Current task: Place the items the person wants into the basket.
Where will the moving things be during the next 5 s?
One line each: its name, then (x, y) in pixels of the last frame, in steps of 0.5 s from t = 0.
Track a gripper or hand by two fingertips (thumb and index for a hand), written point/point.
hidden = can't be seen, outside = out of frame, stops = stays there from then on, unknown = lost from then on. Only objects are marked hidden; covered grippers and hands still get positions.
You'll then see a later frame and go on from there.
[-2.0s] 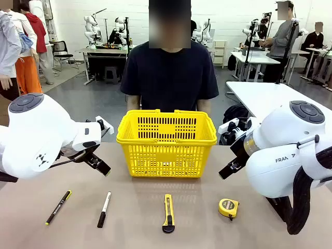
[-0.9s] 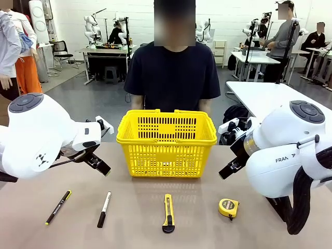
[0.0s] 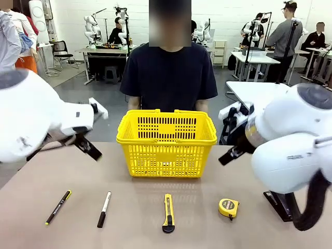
hand on the right: outside outside outside outside outside outside outside outside (182, 105)/(182, 113) (175, 132)/(176, 148) (170, 141)/(173, 159)
robot's left gripper: (98, 156)/(81, 142) (68, 100)/(46, 80) (65, 94)/(42, 74) (45, 85)/(34, 77) outside outside outside stops
robot's right gripper: (240, 148)/(222, 160) (277, 97)/(248, 117) (285, 83)/(252, 105) (310, 79)/(286, 86) outside outside outside stops

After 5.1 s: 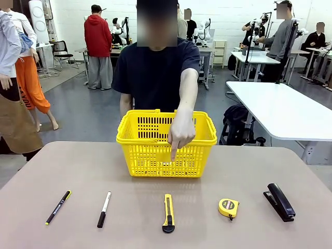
hand on the right: (170, 142)/(173, 160) (169, 144)/(172, 163) (173, 140)/(174, 159) (173, 139)/(174, 158) (173, 142)/(173, 160) (172, 144)/(172, 162) (173, 144)/(172, 163) (176, 141)/(176, 159) (219, 92)/(223, 88) outside outside
robot's left gripper: outside outside (116, 128)/(92, 118) (139, 156)/(112, 149) (152, 181)/(125, 173) (153, 180)/(125, 171) (159, 187)/(130, 181) (181, 213)/(149, 211) (180, 218)/(151, 217) (186, 213)/(158, 213) (183, 211)/(156, 211)

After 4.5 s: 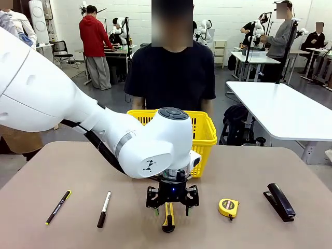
yellow utility knife: (169, 214) (169, 214) (169, 214) (170, 214) (171, 214) (167, 206) (152, 177) (144, 161) (144, 147) (143, 124) (150, 121)
robot's left gripper: (186, 213)/(158, 213) (183, 211)/(156, 211) (179, 215)/(157, 215) (178, 215)/(164, 215) (176, 214)/(168, 214) (177, 214)/(169, 214) (160, 173)/(150, 171) (153, 158)/(143, 156) (154, 157)/(144, 154) (147, 121)/(141, 120) (155, 123)/(150, 121)

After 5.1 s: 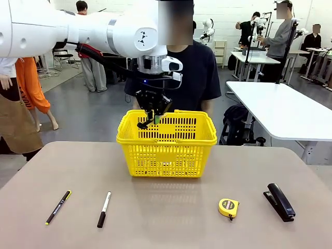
yellow utility knife: (152, 121) (153, 123) (155, 124) (155, 128) (155, 136) (155, 154) (155, 164) stops
robot's left gripper: (156, 123)/(150, 121) (156, 123)/(151, 121) (157, 125)/(153, 122) (157, 130)/(154, 127) (156, 143)/(153, 140) (160, 143)/(152, 137) (162, 143)/(149, 134) (162, 141)/(149, 132) (143, 102)/(124, 93) (102, 126)/(81, 116) (102, 129)/(80, 120)

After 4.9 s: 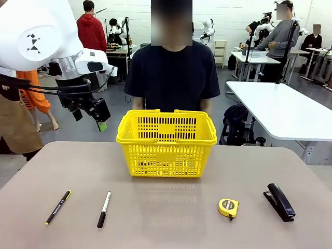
hand on the left: outside outside outside outside outside outside (122, 93)/(116, 95) (110, 139)/(107, 157) (109, 144)/(104, 164) (107, 146)/(102, 166) (105, 147)/(101, 168)
robot's left gripper: (102, 129)/(80, 120) (102, 129)/(80, 120) (61, 100)/(52, 95) outside outside outside outside outside outside outside (74, 127)/(57, 122)

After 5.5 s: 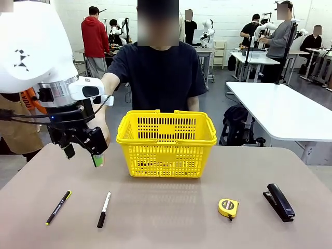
white marker with black cap: (104, 210) (104, 210) (104, 210) (104, 210) (104, 210) (104, 210) (104, 210) (104, 210) (99, 200) (87, 177) (75, 154)
hand on the left: (107, 145)/(102, 165) (109, 145)/(104, 164) (111, 145)/(106, 164) (111, 144)/(106, 163) (110, 142)/(106, 162) (110, 140)/(106, 160) outside outside outside outside outside
robot's left gripper: (98, 164)/(72, 157) (100, 163)/(75, 157) (100, 164)/(75, 158) (108, 188)/(79, 183) (112, 205)/(83, 203) (116, 206)/(88, 205) (119, 208)/(92, 208) (114, 209)/(98, 209) (112, 209)/(103, 209) (110, 209)/(106, 209) (105, 184)/(102, 184)

